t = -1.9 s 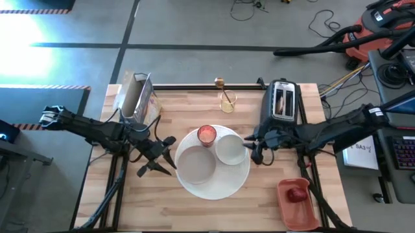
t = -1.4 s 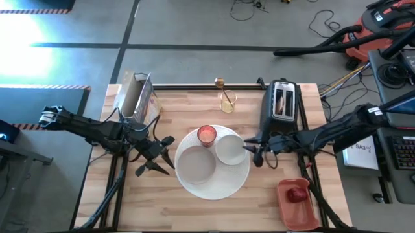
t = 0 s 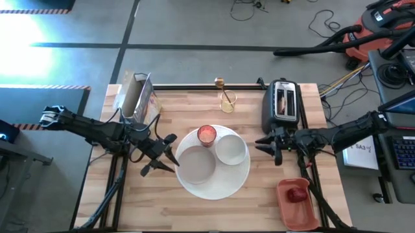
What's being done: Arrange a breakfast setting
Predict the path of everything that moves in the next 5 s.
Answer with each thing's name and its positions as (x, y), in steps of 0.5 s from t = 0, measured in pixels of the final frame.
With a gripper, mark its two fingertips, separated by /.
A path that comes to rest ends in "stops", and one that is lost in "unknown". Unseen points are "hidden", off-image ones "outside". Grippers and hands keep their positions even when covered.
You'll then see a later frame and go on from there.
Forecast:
robot's left gripper: (179, 167)/(176, 172) (179, 166)/(176, 171) (193, 151)/(193, 155) (173, 161)/(175, 164) (145, 146)/(148, 149) (138, 145)/(143, 147) (134, 142)/(141, 147) (134, 139)/(143, 145) (133, 136)/(147, 142) (133, 136)/(148, 144) (131, 132)/(147, 138)

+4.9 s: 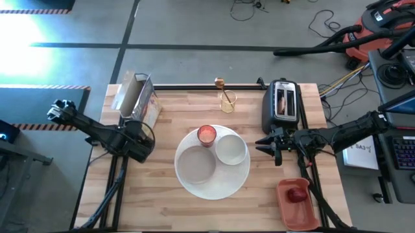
robot's left gripper: (131, 133)/(147, 139) (130, 131)/(147, 136) (137, 125)/(153, 130) (147, 128)/(163, 133) (138, 130)/(155, 134) (137, 131)/(155, 133) (138, 128)/(156, 128) (138, 120)/(155, 120) (138, 117)/(154, 117) (142, 116)/(153, 116) (145, 117)/(155, 117)

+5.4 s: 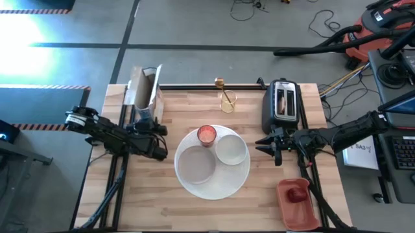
blue cereal box: (147, 98) (155, 100) (161, 110) (167, 132) (174, 151) (187, 159) (191, 162) (196, 161) (201, 162) (204, 163) (205, 164)
robot's left gripper: (147, 117)/(156, 117) (150, 114)/(158, 116) (147, 125)/(155, 130) (145, 146)/(152, 152) (151, 162)/(158, 169) (165, 166)/(170, 175) (172, 167)/(177, 176) (177, 165)/(183, 172) (184, 162)/(192, 166) (188, 165)/(197, 167) (189, 161)/(199, 162)

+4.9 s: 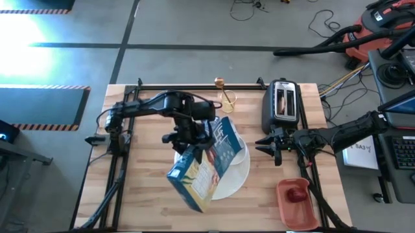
blue cereal box: (204, 164) (207, 166) (207, 166) (207, 164) (209, 162) stops
robot's left gripper: (189, 161)/(198, 163) (191, 161)/(200, 162) (192, 160)/(202, 159) (192, 158)/(203, 157) (196, 154)/(207, 153) (197, 154)/(207, 152) (197, 154)/(207, 152) (198, 153)/(208, 151) stops

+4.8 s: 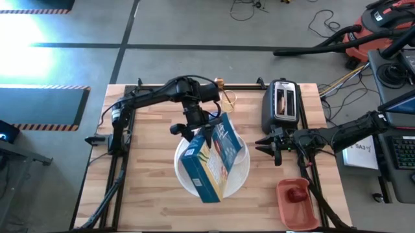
blue cereal box: (211, 159) (211, 164) (210, 161) (209, 159) (208, 160) (207, 161) (206, 160) (201, 160) (193, 162) (185, 163) (175, 148)
robot's left gripper: (197, 150)/(208, 148) (197, 156)/(206, 155) (194, 155)/(203, 155) (193, 156)/(201, 157) (193, 155)/(200, 157) (191, 157)/(199, 158) (191, 155)/(198, 155) (190, 159)/(196, 161) (185, 162)/(190, 165) (169, 168)/(174, 173) (153, 163)/(158, 168)

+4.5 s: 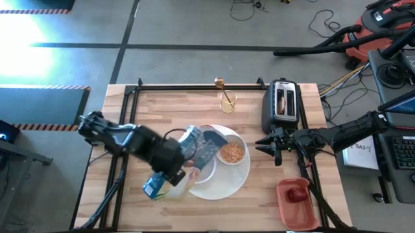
blue cereal box: (185, 163) (175, 148) (164, 133) (152, 120) (141, 107) (136, 98) (132, 93) (130, 93) (133, 94) stops
robot's left gripper: (169, 168)/(174, 173) (153, 163)/(158, 168) (151, 151)/(156, 154) (146, 140)/(152, 142) (143, 128)/(149, 128) (139, 117)/(145, 116) (136, 113)/(144, 111) (134, 113)/(143, 111) (136, 119)/(149, 117) (139, 123)/(151, 122) (147, 137)/(160, 139)

